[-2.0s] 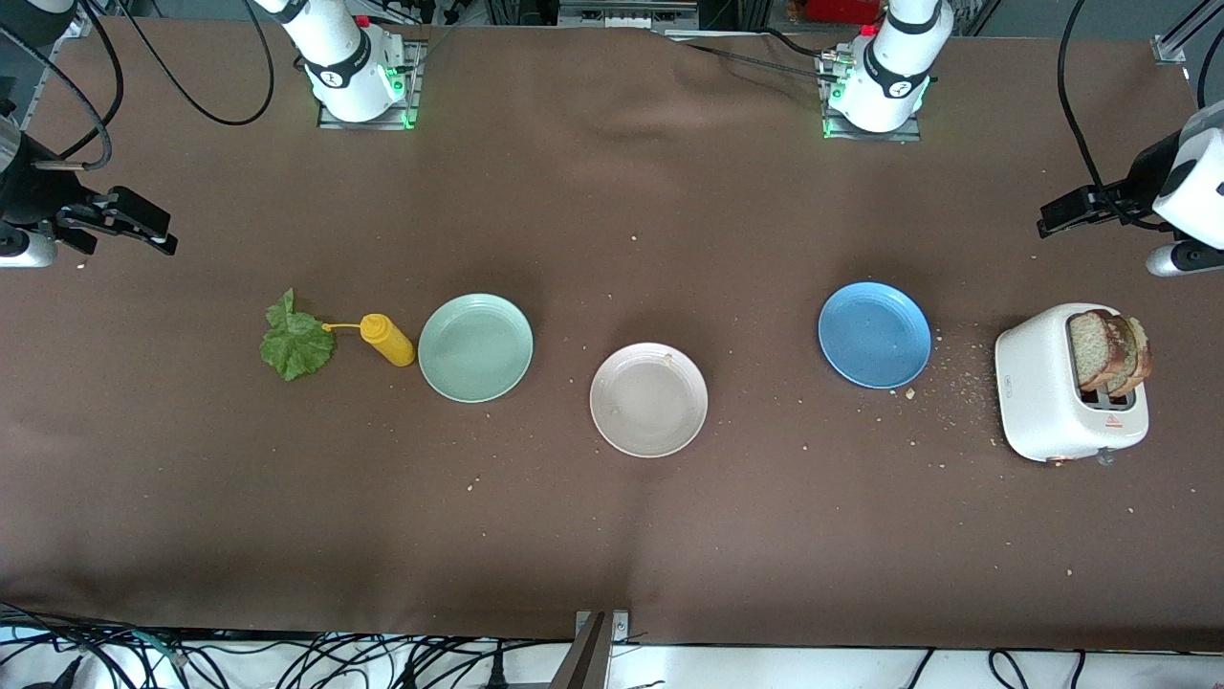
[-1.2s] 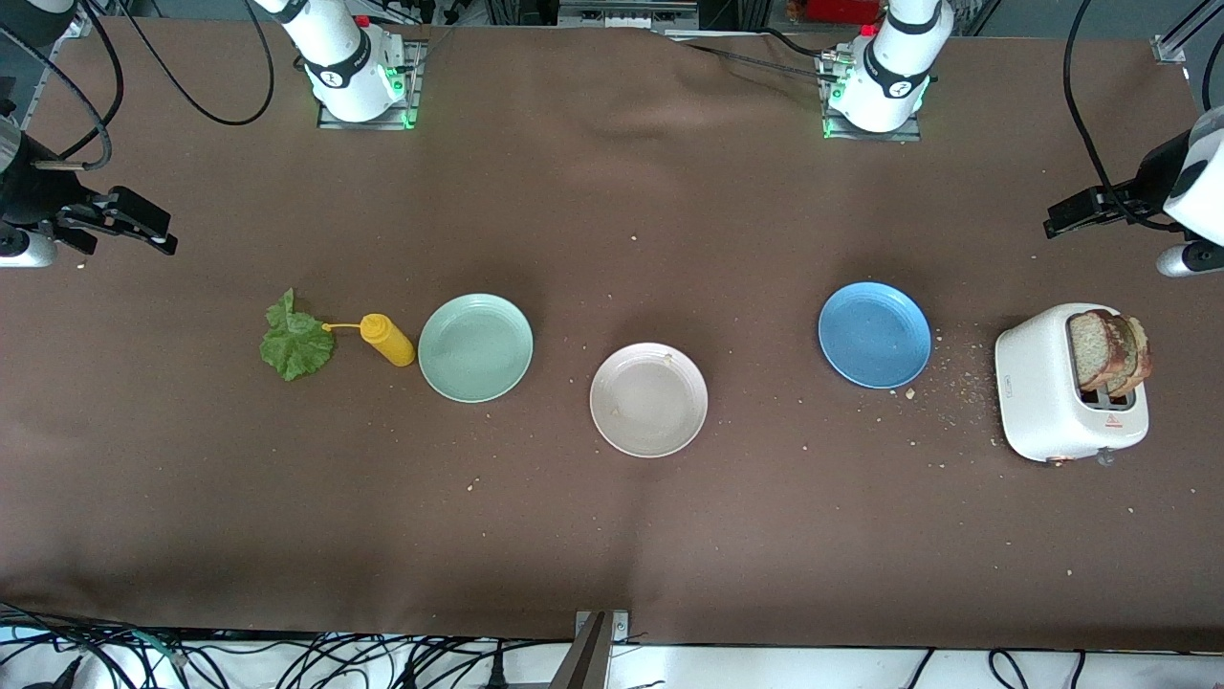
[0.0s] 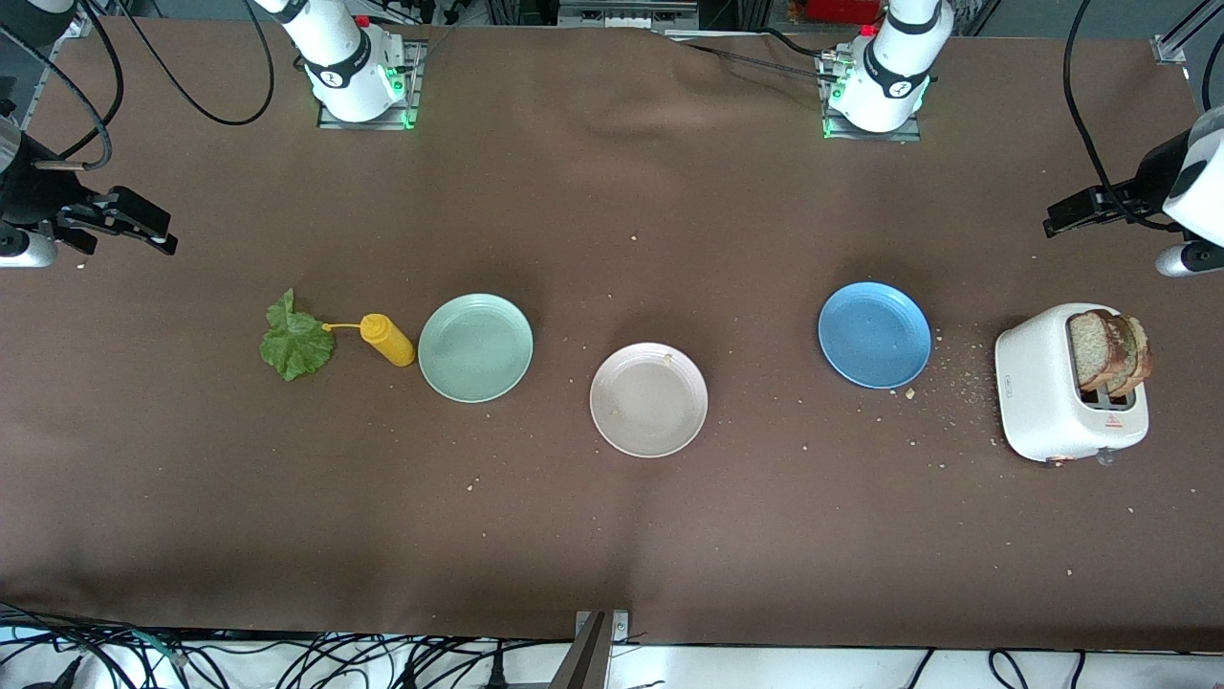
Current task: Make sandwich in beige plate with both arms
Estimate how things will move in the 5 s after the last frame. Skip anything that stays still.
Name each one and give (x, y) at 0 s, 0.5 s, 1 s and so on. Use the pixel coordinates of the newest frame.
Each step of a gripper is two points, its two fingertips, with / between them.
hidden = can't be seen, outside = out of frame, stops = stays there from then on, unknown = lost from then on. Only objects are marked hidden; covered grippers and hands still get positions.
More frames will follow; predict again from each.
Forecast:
robot's left gripper: (1048, 228)/(1122, 215) (1043, 229)/(1116, 216) (1041, 227)/(1115, 215) (1039, 228)/(1113, 216) (1039, 228)/(1112, 217) (1036, 229)/(1110, 218) (1014, 226)/(1084, 217) (1012, 226)/(1083, 218) (1012, 236)/(1081, 226) (1014, 274)/(1083, 269) (1051, 327)/(1120, 329)

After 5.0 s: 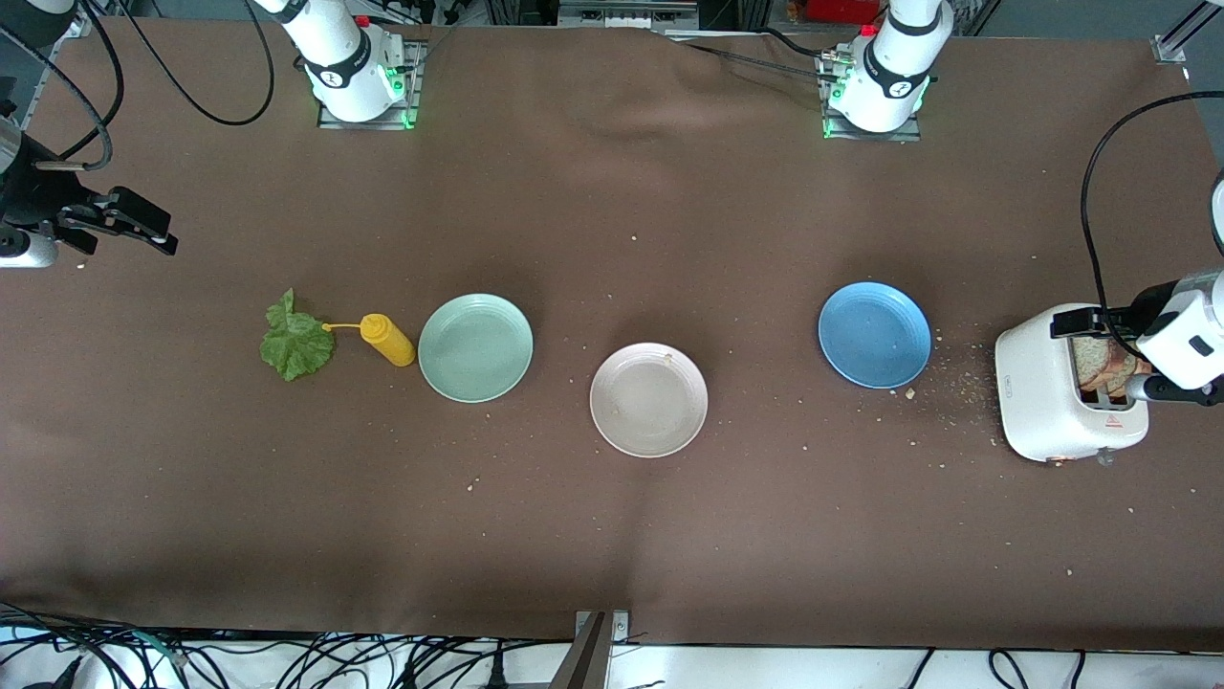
bread slice: (1096, 350) (1096, 350) (1096, 350) (1096, 350) (1096, 350) (1095, 350) (1094, 348) (1091, 341) (1039, 317) (887, 280) (710, 315)
robot's left gripper: (1053, 330)/(1122, 332) (1075, 335)/(1141, 346) (1072, 337)/(1133, 345) (1070, 339)/(1128, 346) (1066, 343)/(1110, 348) (1080, 343)/(1090, 344) (1081, 340)/(1087, 341) (1096, 329)/(1102, 329) (1065, 299)/(1070, 301) (905, 267)/(909, 269) (719, 311)/(722, 312)
robot's right gripper: (96, 247)/(170, 248) (96, 247)/(170, 248) (106, 248)/(179, 249) (148, 262)/(217, 259) (174, 319)/(233, 294) (211, 359)/(238, 311) (264, 371)/(272, 317) (316, 373)/(317, 321) (355, 372)/(354, 321) (382, 365)/(377, 314) (396, 362)/(391, 317)

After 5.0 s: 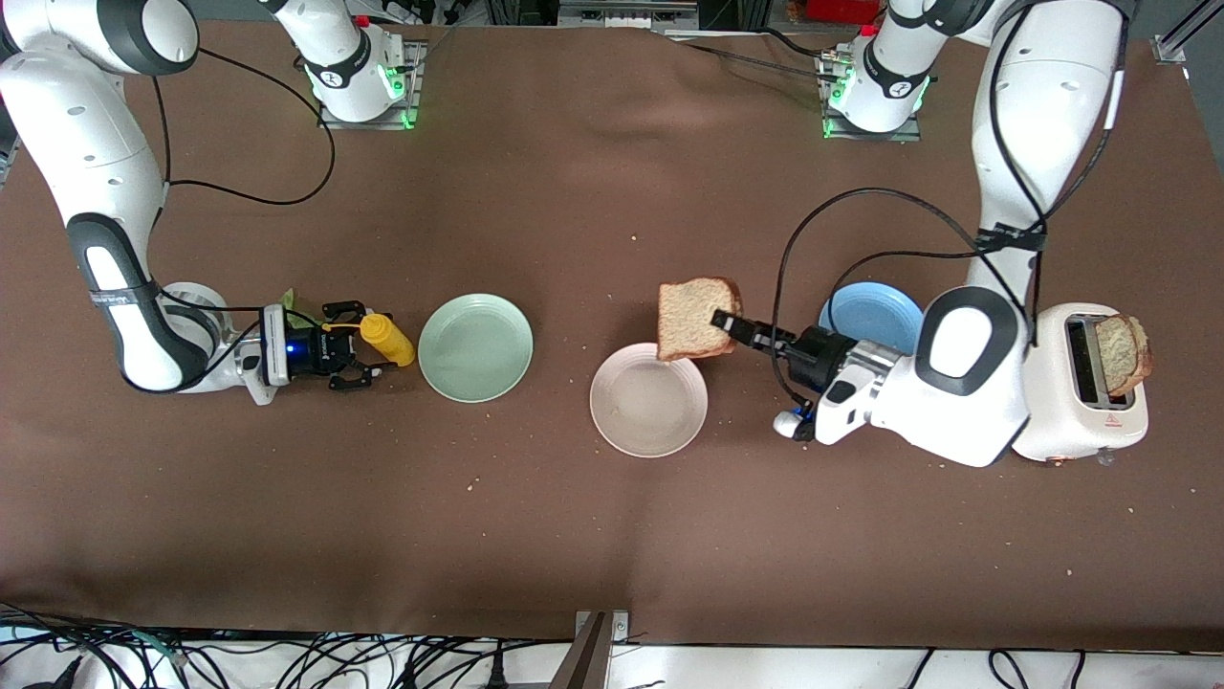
bread slice: (698, 318) (644, 366) (639, 384) (650, 394) (656, 399) stops
yellow mustard bottle: (386, 339) (378, 351) (329, 358) (335, 369) (371, 382) (431, 394) (482, 386) (524, 358) (545, 343) (542, 345) (529, 357)
robot's left gripper: (711, 316)/(714, 316) (649, 358)/(652, 360) (649, 376)/(652, 378) (651, 380)/(669, 388) (714, 398)/(745, 408) (879, 358)/(922, 371) (968, 328)/(1025, 341) (1064, 312)/(1141, 319) (1069, 285)/(1147, 287) stops
robot's right gripper: (396, 362)/(391, 317) (390, 358)/(388, 339) (341, 358)/(340, 352) (341, 369)/(340, 366) (372, 383)/(372, 380) (419, 397)/(420, 394) (494, 376)/(495, 373) (528, 360)/(529, 357) (559, 351)/(560, 349) (563, 350)/(563, 348) (531, 361)/(532, 358)

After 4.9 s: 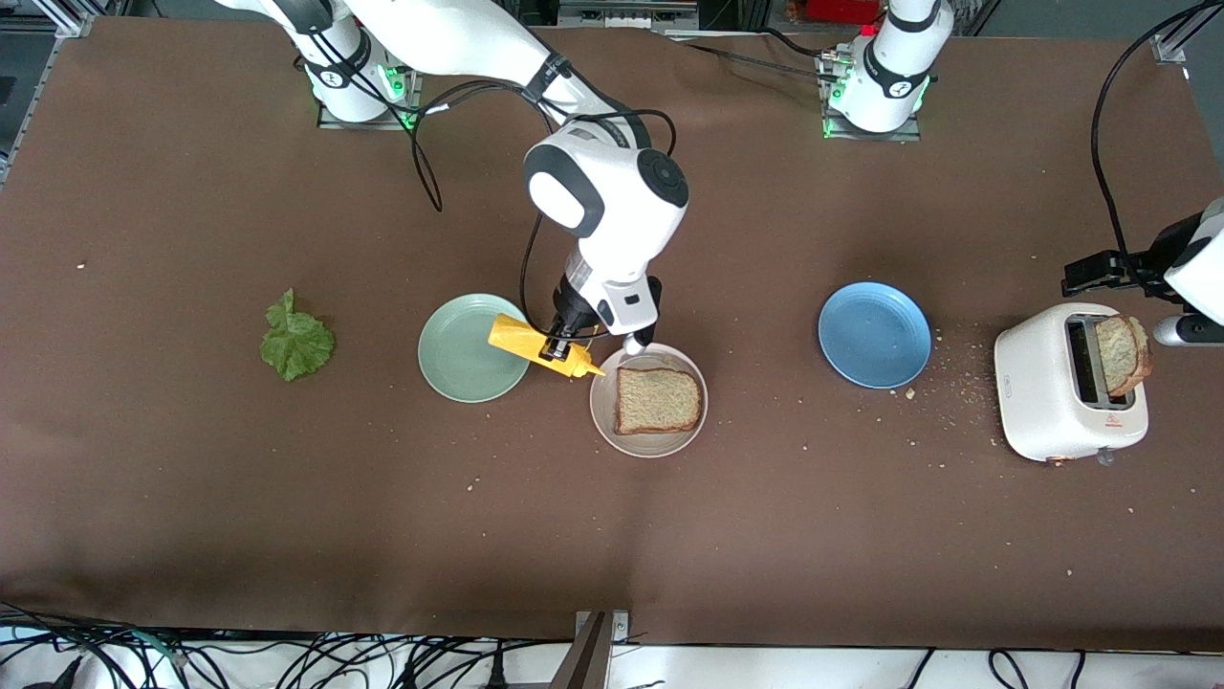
yellow mustard bottle: (539, 346) (498, 388) (466, 420) (400, 391) (371, 357) (375, 348) (380, 342) stops
robot's left gripper: (1065, 288)/(1142, 289) (1066, 289)/(1142, 289) (1066, 289)/(1142, 289) (1065, 289)/(1141, 289) (1065, 289)/(1141, 289) (1065, 289)/(1141, 289) (1065, 289)/(1141, 289) (1065, 289)/(1141, 290) (1082, 291)/(1158, 290) (1132, 303)/(1207, 303) (1133, 327)/(1204, 325)
robot's right gripper: (543, 358)/(544, 356) (489, 380)/(491, 377) (464, 412)/(465, 409) (411, 393)/(412, 389) (380, 356)/(380, 353) (390, 344)/(390, 341) (390, 349)/(387, 332) (330, 370)/(320, 317) (261, 377)/(260, 324) (236, 381)/(257, 340) (270, 360)/(293, 335)

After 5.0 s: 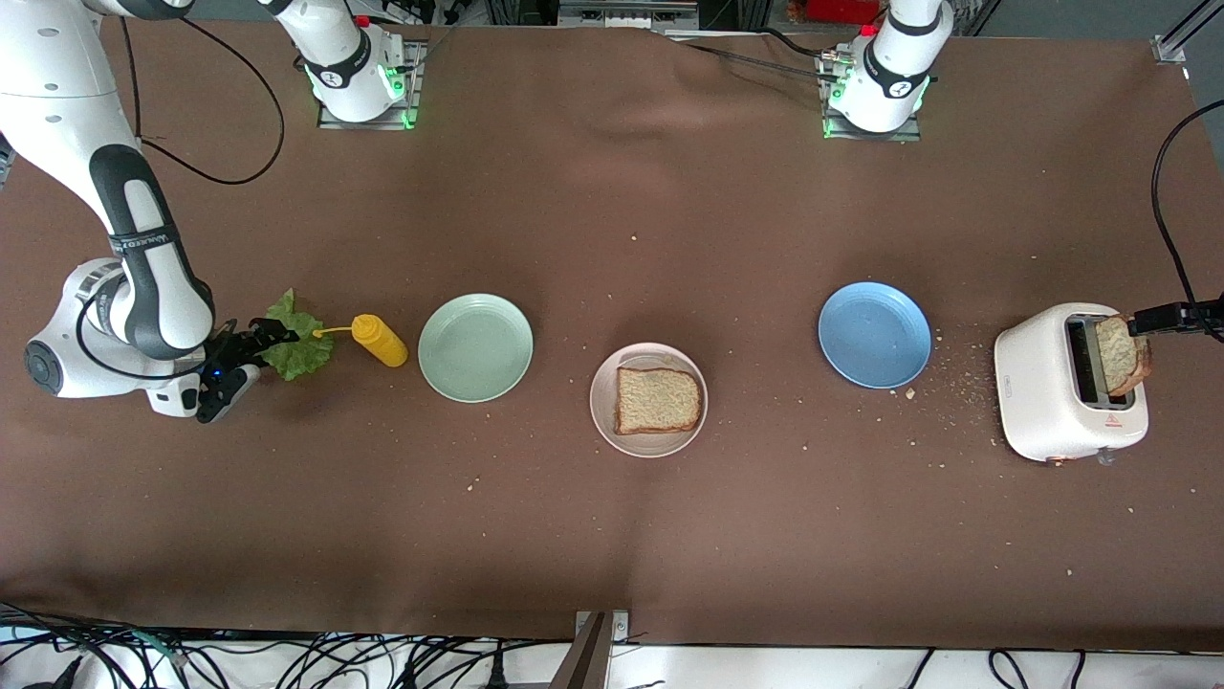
bread slice: (1123, 356) (1123, 356) (1123, 356) (1123, 356) (1141, 352) (1160, 347) (1149, 340) (1081, 327) (1021, 320) (952, 326) (836, 346)
green lettuce leaf: (294, 339) (289, 339) (254, 350) (246, 331) (387, 339) (527, 347) (631, 370) (646, 407) (633, 415) stops
robot's left gripper: (1133, 328)/(1203, 327) (1115, 345)/(1181, 343) (1107, 349)/(1171, 346) (1104, 349)/(1160, 347) (1123, 344)/(1141, 343) (1152, 345)/(1158, 345) (1192, 310)/(1198, 310) (1087, 308)/(1092, 309) (1046, 301)/(1051, 302) (983, 302)/(988, 303) (879, 313)/(882, 314)
robot's right gripper: (271, 358)/(292, 335) (273, 347)/(274, 346) (229, 351)/(230, 350) (225, 332)/(227, 331) (333, 306)/(335, 305) (499, 320)/(501, 320) (630, 365)/(632, 365) (645, 402)/(647, 403) (626, 409)/(651, 410) (590, 398)/(640, 400) (529, 373)/(584, 373)

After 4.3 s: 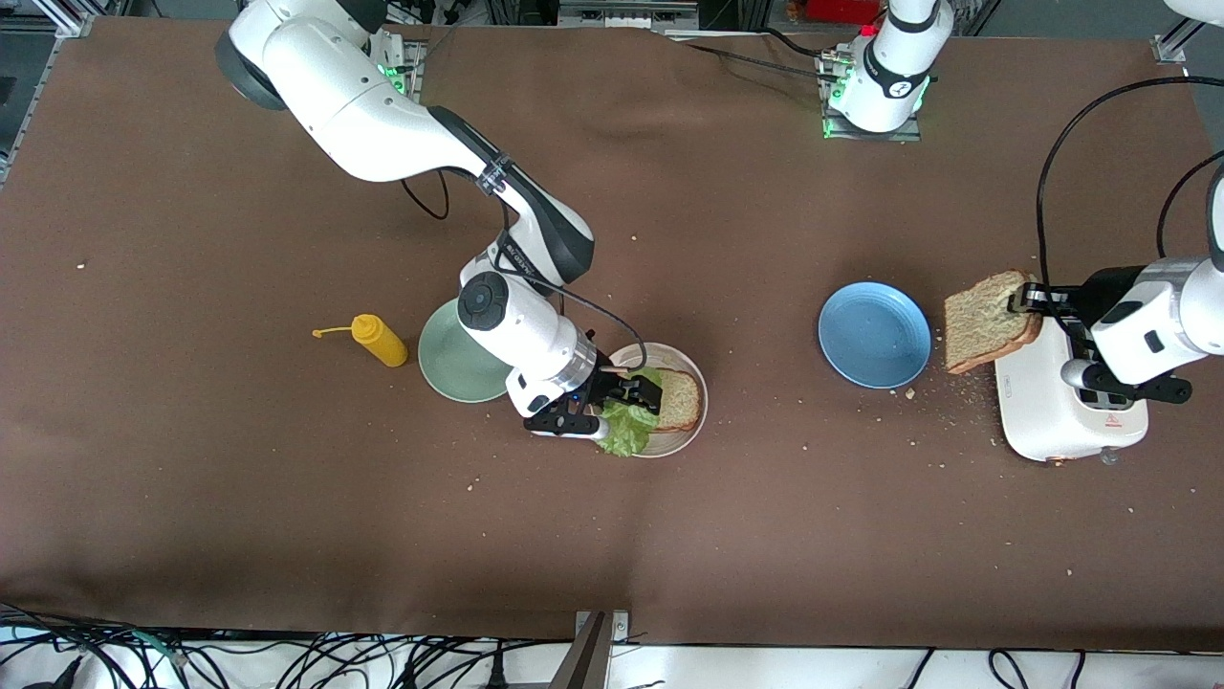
bread slice: (993, 320) (877, 339) (761, 358) (646, 377) (647, 382) (648, 387) (650, 391) (656, 392) stops
robot's left gripper: (1009, 302)/(1014, 303) (925, 307)/(929, 308) (779, 347)/(782, 348) (666, 364)/(668, 364) (653, 372)/(655, 372) (637, 375)/(649, 376) (655, 389)/(685, 389) (728, 423)/(761, 420) (879, 393)/(924, 393) (1008, 341)/(1072, 341) (1052, 271)/(1132, 266)
robot's right gripper: (608, 408)/(654, 410) (560, 375)/(614, 376) (439, 372)/(499, 370) (288, 360)/(359, 356) (149, 292)/(220, 291) (137, 271)/(207, 270) (128, 259)/(198, 260) (115, 254)/(185, 256) (107, 259)/(179, 261) (122, 273)/(193, 274) (123, 278)/(194, 278)

